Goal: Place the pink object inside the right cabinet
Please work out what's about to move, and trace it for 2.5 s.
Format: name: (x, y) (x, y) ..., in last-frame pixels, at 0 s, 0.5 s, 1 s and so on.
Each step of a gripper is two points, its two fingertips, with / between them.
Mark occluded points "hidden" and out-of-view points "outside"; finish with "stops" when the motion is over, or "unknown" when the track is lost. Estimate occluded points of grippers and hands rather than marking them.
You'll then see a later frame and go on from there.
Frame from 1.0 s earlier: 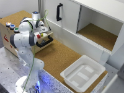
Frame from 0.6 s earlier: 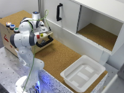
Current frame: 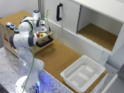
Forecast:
pink block: (38, 35) (43, 31) (50, 34) (61, 40) (70, 42) (80, 41)
robot gripper: (37, 35)/(40, 35) (42, 31)/(45, 31) (49, 34)/(52, 35) (59, 39)/(62, 41) (69, 41)/(72, 42) (79, 41)/(82, 42)

